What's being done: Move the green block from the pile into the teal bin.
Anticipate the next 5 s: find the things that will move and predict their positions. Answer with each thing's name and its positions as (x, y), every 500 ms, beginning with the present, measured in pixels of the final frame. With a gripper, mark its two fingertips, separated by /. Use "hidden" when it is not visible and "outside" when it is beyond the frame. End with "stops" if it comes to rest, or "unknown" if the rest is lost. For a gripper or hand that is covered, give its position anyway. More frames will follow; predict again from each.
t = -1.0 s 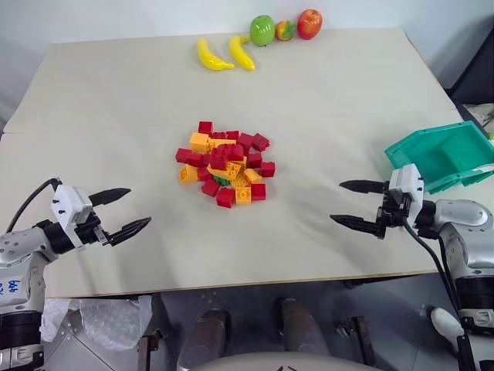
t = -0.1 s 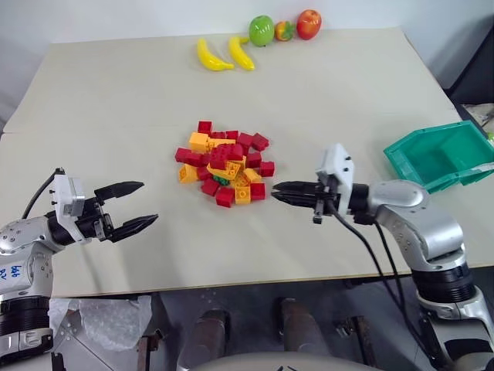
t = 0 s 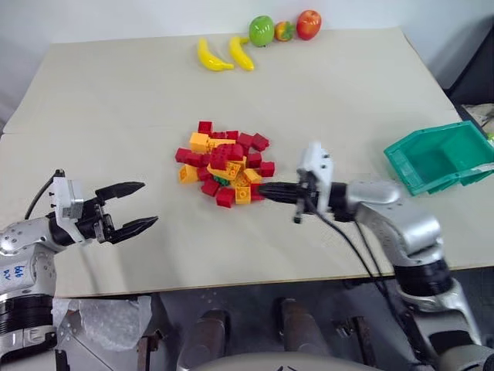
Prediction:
green block: (222, 178) (217, 175) (212, 173) (215, 172) (215, 172) (216, 169) (222, 159) (242, 149) (388, 133) (426, 154) hidden
small red block: (260, 142) (265, 128) (271, 113) (274, 102) stops
small red block: (267, 169) hidden hidden (273, 157) (273, 157) hidden hidden hidden (277, 156) stops
small yellow block: (252, 177) (257, 176) (261, 175) (276, 185) (279, 187) stops
long yellow block: (224, 170) (225, 158) (226, 147) (228, 148) (228, 148) (228, 148) (228, 148) (231, 148) stops
left gripper: (145, 184)/(158, 217) (145, 179)/(160, 213) (145, 174)/(162, 208) (147, 175)/(164, 209) (145, 177)/(163, 211) (144, 176)/(163, 210) (155, 179)/(173, 214) (176, 177)/(193, 213) (233, 156)/(246, 193) (248, 153)/(259, 190) (193, 155)/(210, 185)
right gripper: (258, 188)/(258, 192) (254, 173)/(254, 177) (250, 158)/(251, 161) (297, 153)/(291, 168) (297, 150)/(286, 181) (235, 154)/(224, 182) (232, 146)/(220, 171) (245, 137)/(232, 161) (390, 119)/(374, 143) (436, 122)/(419, 145) (355, 142)/(343, 175)

